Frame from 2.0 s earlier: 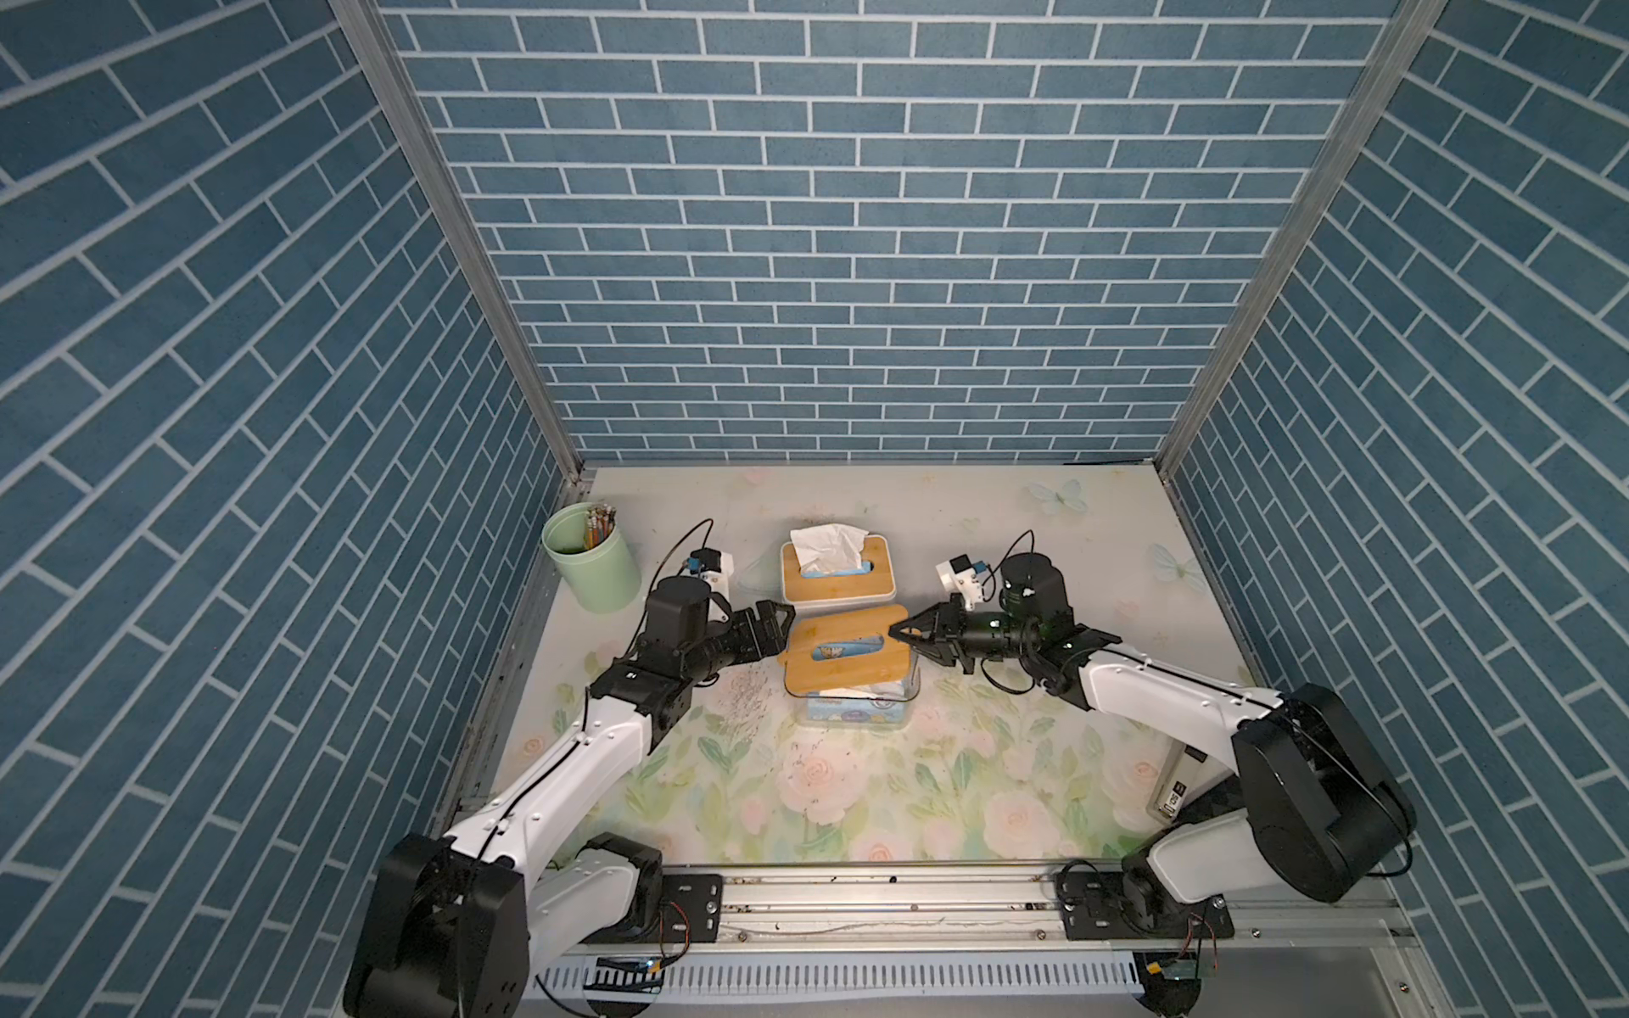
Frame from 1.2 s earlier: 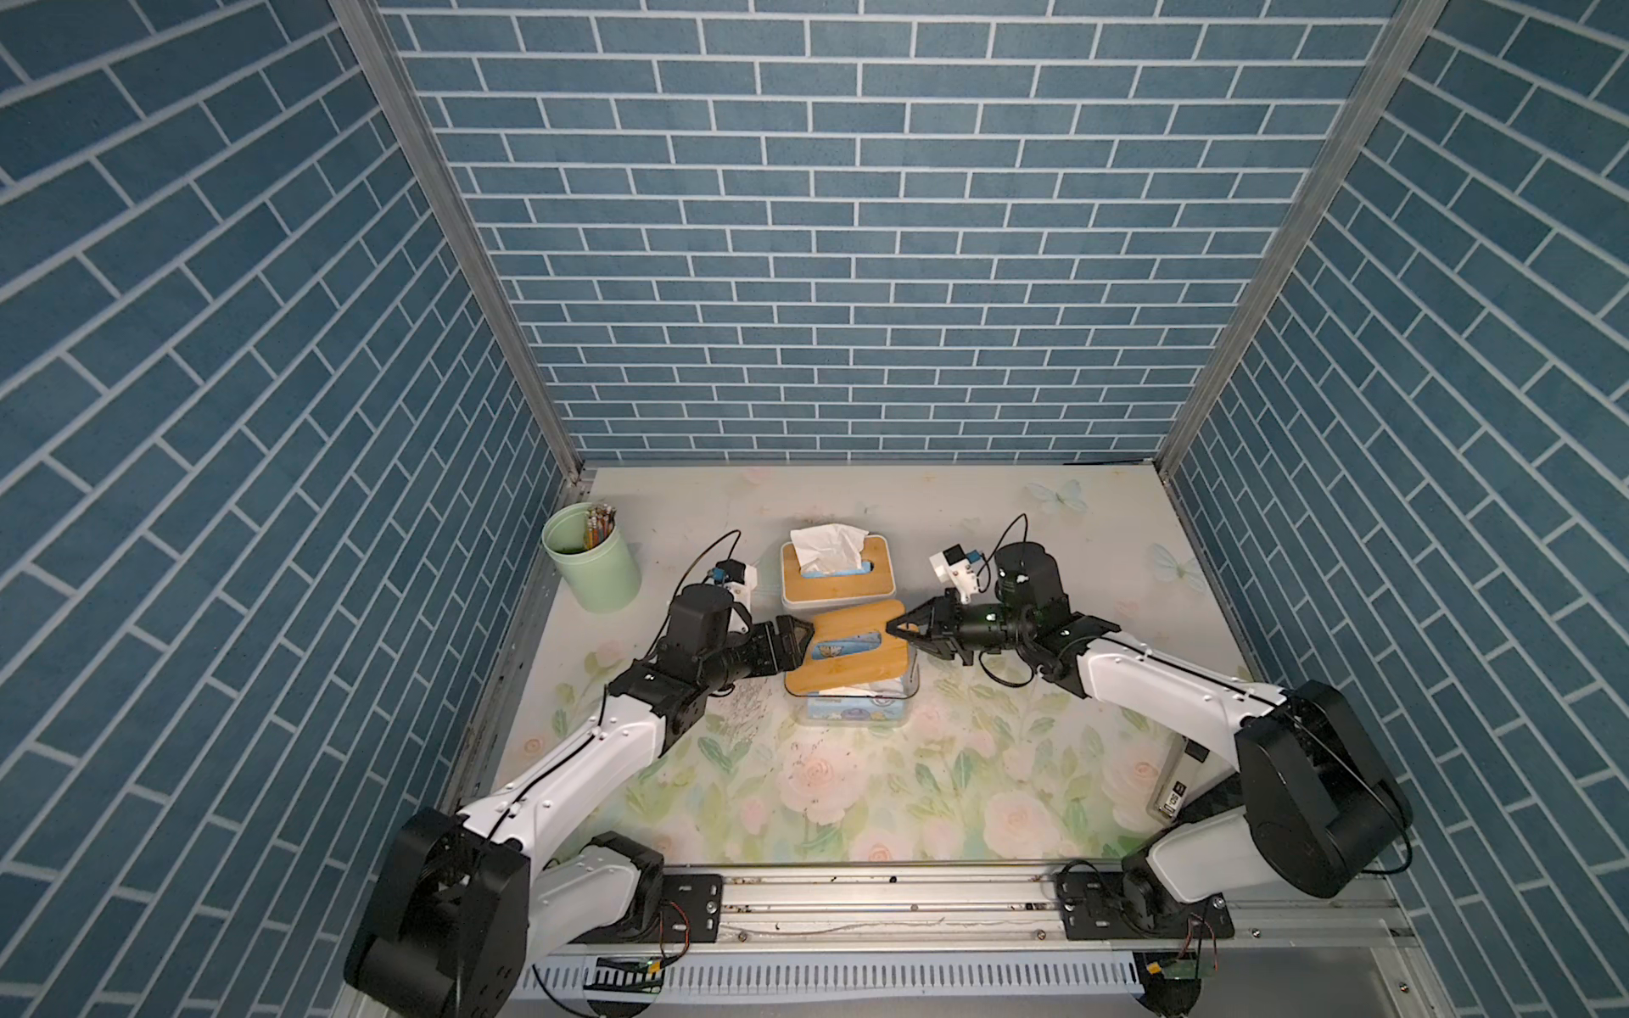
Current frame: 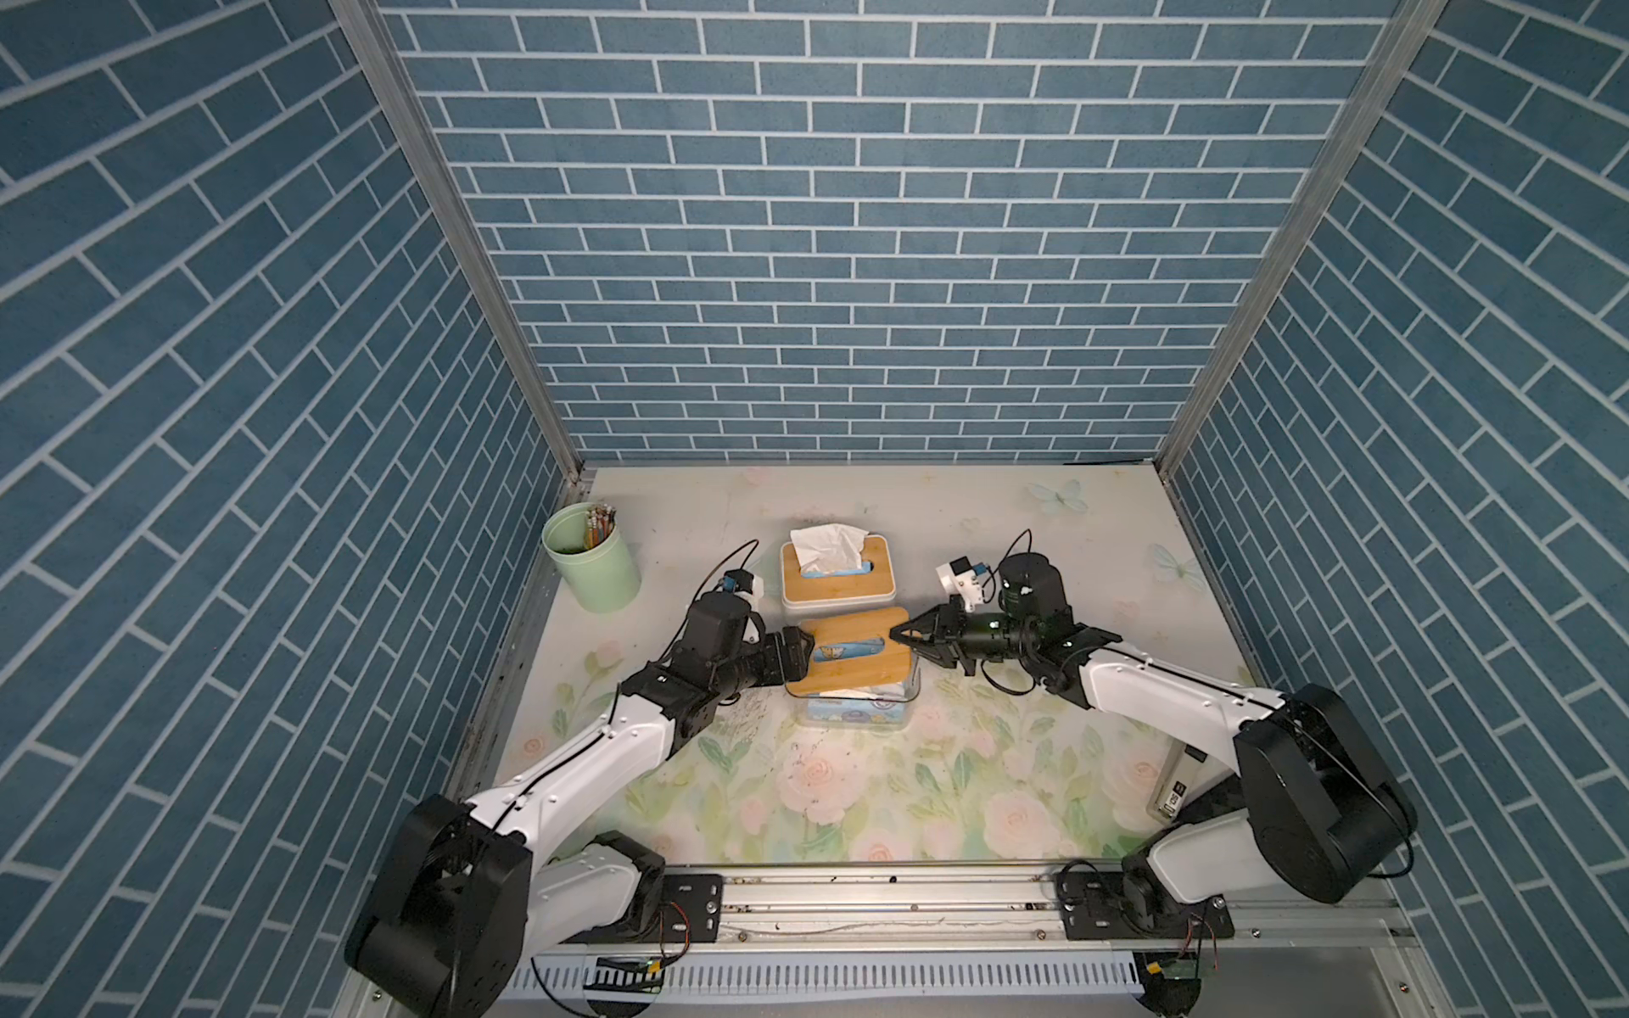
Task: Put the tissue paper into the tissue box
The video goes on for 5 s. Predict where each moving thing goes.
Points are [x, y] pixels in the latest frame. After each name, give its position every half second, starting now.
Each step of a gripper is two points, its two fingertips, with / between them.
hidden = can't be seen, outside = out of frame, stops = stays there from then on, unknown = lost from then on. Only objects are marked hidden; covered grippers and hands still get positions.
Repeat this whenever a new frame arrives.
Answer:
robot's right gripper: [891, 636]/[893, 639] [889, 635]/[891, 638] [888, 636]/[890, 638] [889, 637]/[891, 640] [887, 635]/[889, 638] [887, 635]/[889, 637] [893, 641]/[902, 648] [894, 640]/[905, 646] [896, 642]/[909, 647] [919, 640]/[942, 641] [898, 640]/[916, 642]

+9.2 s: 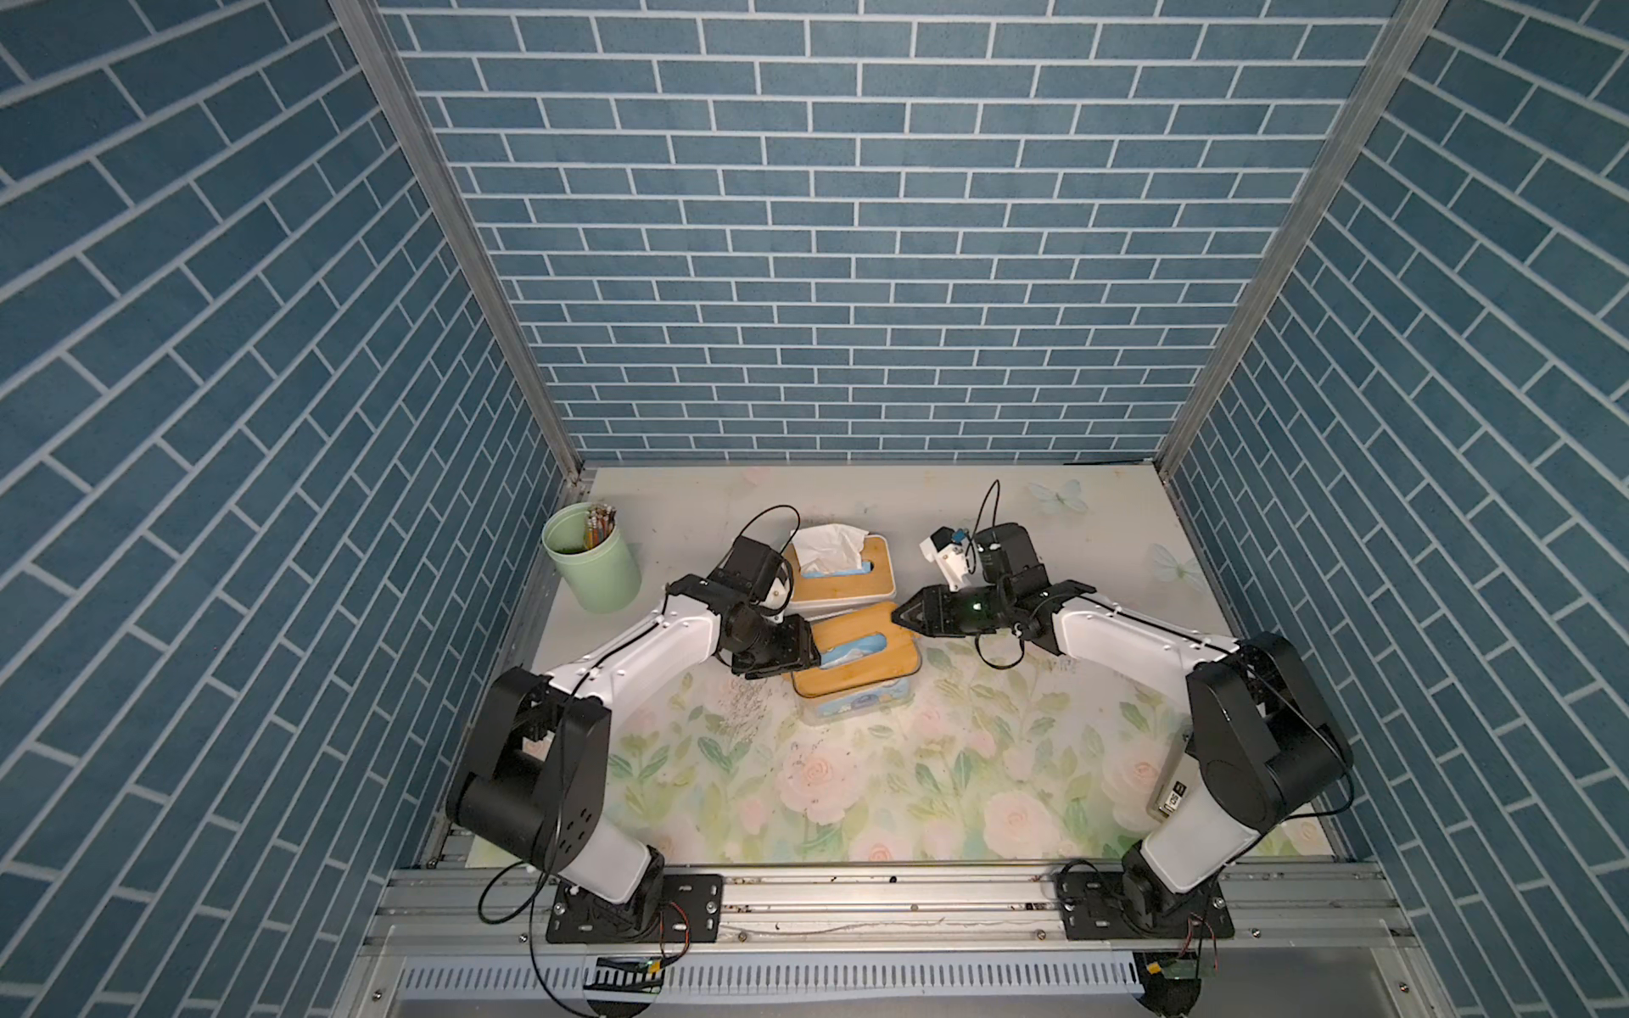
robot's left gripper: [788, 669]/[818, 663] [784, 684]/[815, 677] [785, 683]/[815, 676] [768, 652]/[818, 645] [840, 638]/[858, 646] [850, 656]/[862, 664] [852, 662]/[862, 668] [856, 666]/[857, 667] [852, 658]/[853, 659] [849, 647]/[850, 648] [835, 640]/[855, 649]
robot's right gripper: [891, 618]/[904, 619] [887, 622]/[896, 623] [891, 622]/[908, 623] [910, 617]/[933, 612] [917, 633]/[941, 627] [917, 636]/[940, 630] [917, 638]/[940, 632] [917, 638]/[940, 632] [910, 648]/[932, 641] [900, 655]/[918, 648] [900, 656]/[918, 649]

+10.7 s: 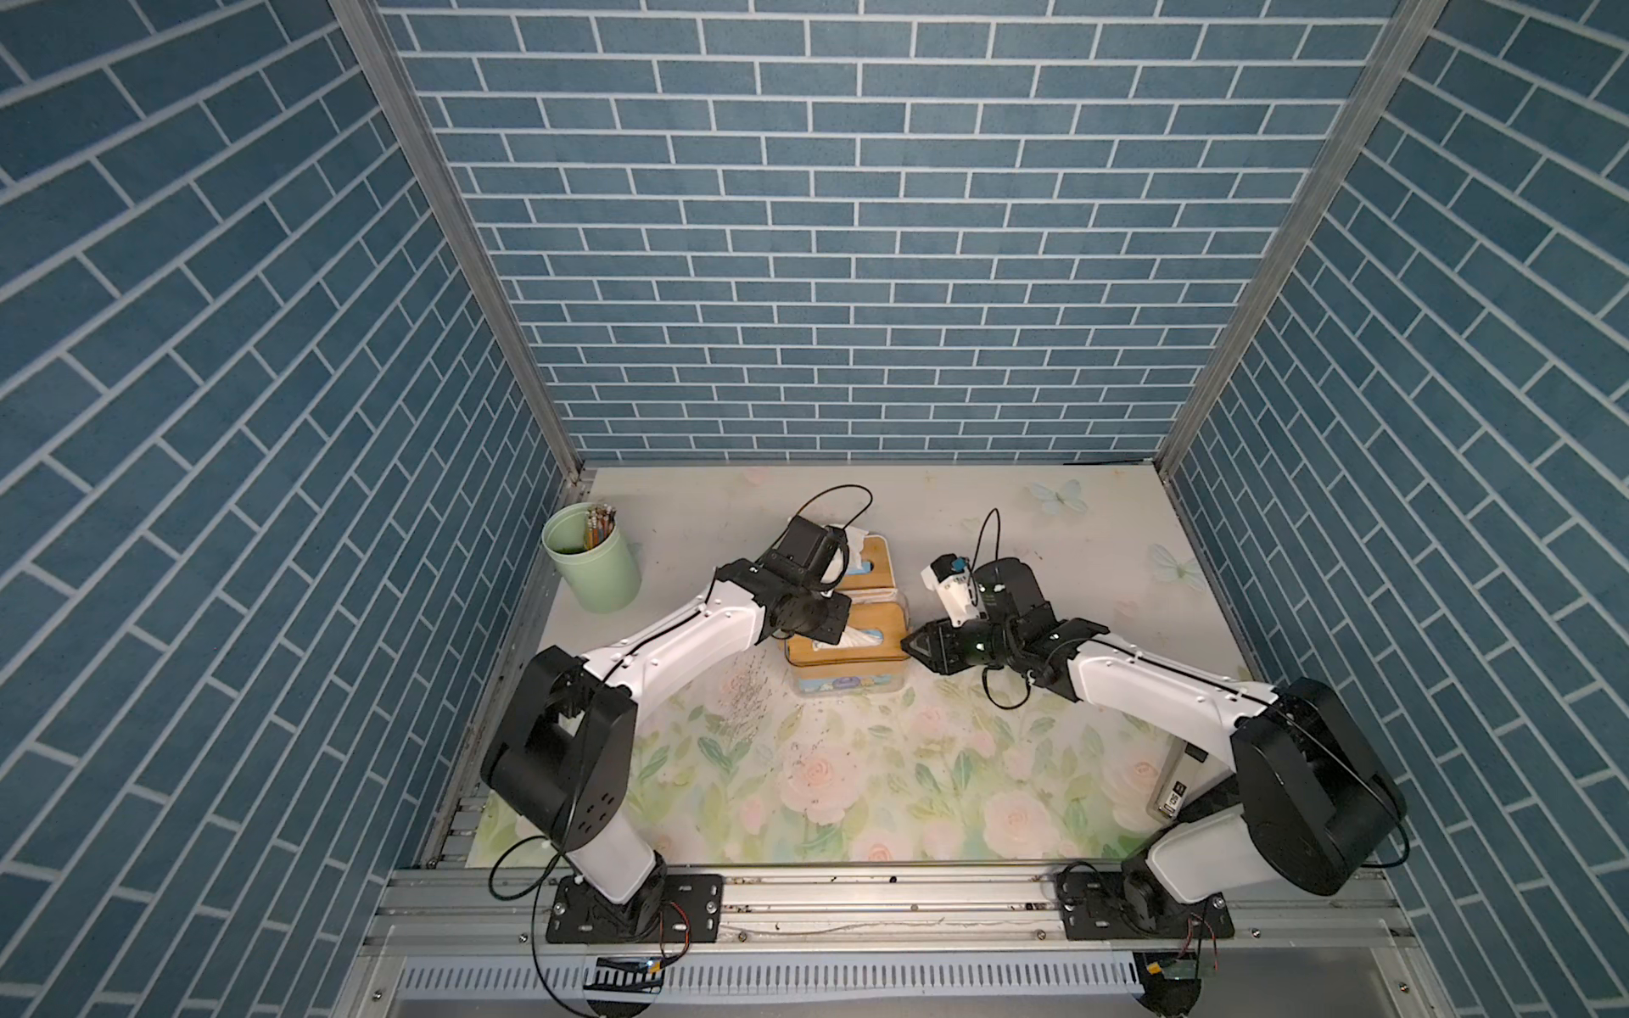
robot's left gripper: [829, 617]/[837, 619] [814, 594]/[838, 601] [765, 607]/[798, 608] [785, 618]/[806, 618] [796, 618]/[801, 618] stops
robot's right gripper: [904, 645]/[917, 641] [916, 633]/[937, 622] [865, 617]/[882, 596] [849, 641]/[861, 624] [850, 637]/[852, 634] [852, 635]/[852, 635] [862, 632]/[862, 632] [869, 623]/[877, 616] [865, 646]/[884, 623] [860, 650]/[876, 629] [864, 625]/[873, 617]

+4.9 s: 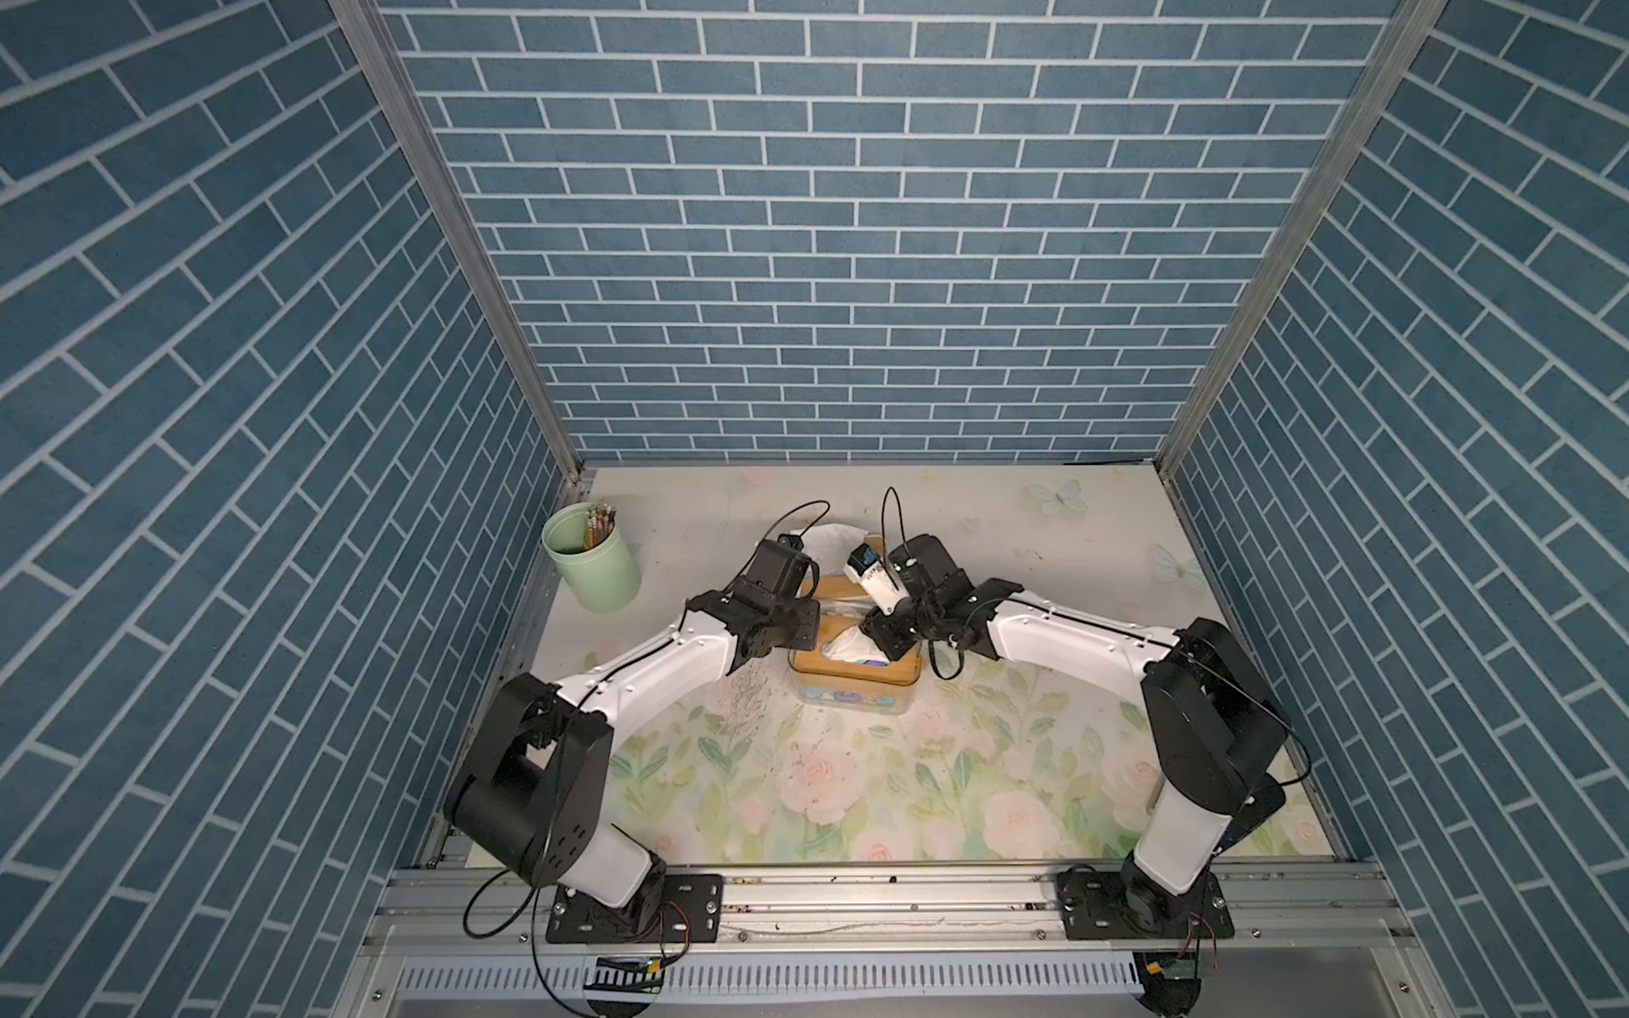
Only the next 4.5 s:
robot's right gripper: [863, 626]/[872, 618] [869, 626]/[893, 601] [885, 660]/[911, 622] [883, 657]/[903, 624] [867, 635]/[876, 622] [864, 628]/[865, 628] [871, 624]/[876, 619] [886, 651]/[910, 616] [884, 665]/[905, 629] [865, 637]/[877, 618]

